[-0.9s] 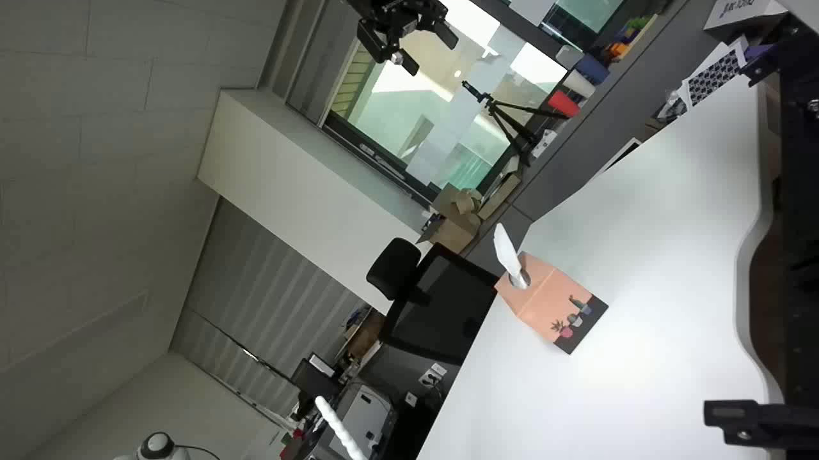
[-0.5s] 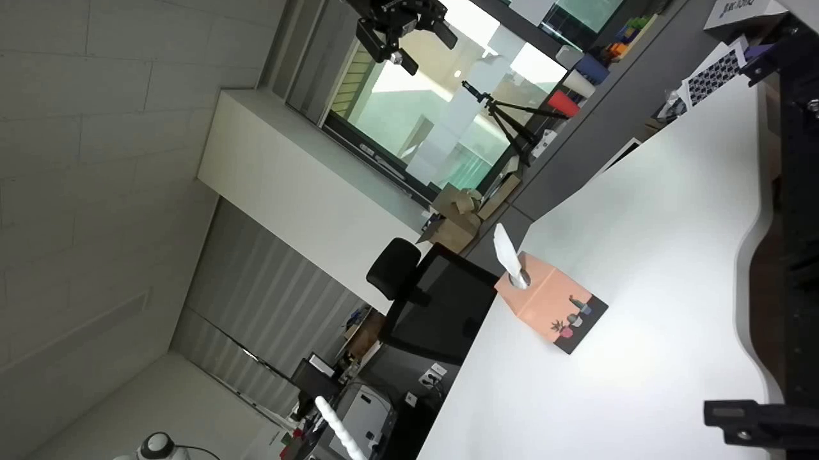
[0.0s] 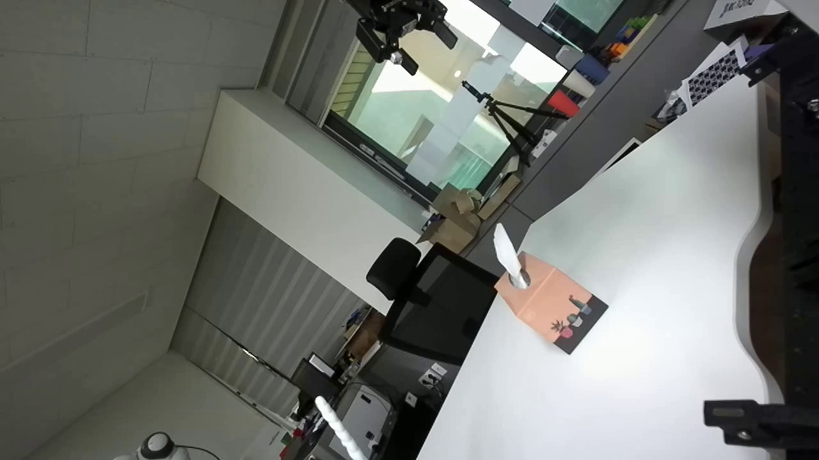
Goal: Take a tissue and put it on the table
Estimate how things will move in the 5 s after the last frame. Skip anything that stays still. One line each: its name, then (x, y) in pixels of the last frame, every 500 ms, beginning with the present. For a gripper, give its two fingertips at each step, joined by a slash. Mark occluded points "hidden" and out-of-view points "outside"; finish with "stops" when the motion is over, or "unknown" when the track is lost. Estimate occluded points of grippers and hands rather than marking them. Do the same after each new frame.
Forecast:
white paper tissue: (508, 254) (508, 254) (508, 254) (508, 254) (508, 254) (508, 254) (508, 254) (505, 253) (496, 251) (488, 248) (485, 225)
black two-finger gripper: (416, 73)/(454, 47) (416, 73)/(454, 47) (416, 73)/(454, 47) (417, 90)/(452, 64) (442, 157)/(468, 129) (468, 201)/(495, 173) (491, 237)/(519, 214) (496, 255)/(520, 238) (488, 247)/(504, 236) (480, 239)/(488, 234) (475, 213)/(478, 211)

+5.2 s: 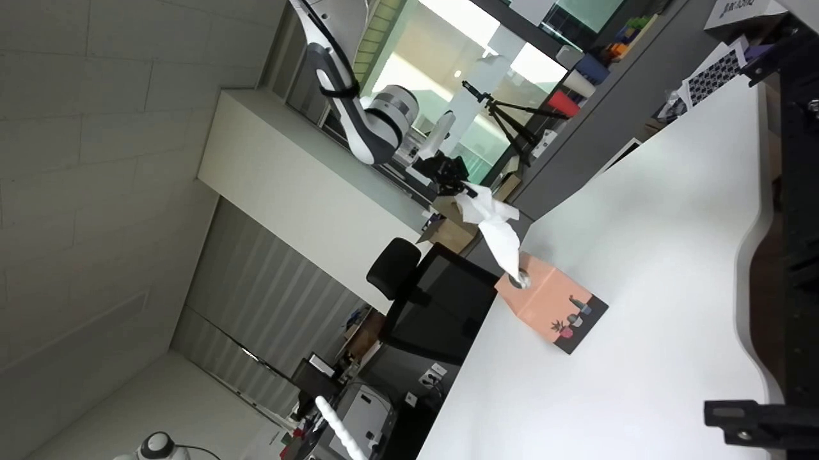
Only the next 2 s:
white paper tissue: (486, 210) (540, 180) (592, 188) (609, 201) (610, 219)
black two-finger gripper: (473, 197)/(476, 194) (530, 169)/(532, 165) (577, 184)/(581, 177) (570, 199)/(579, 184) (513, 199)/(531, 174)

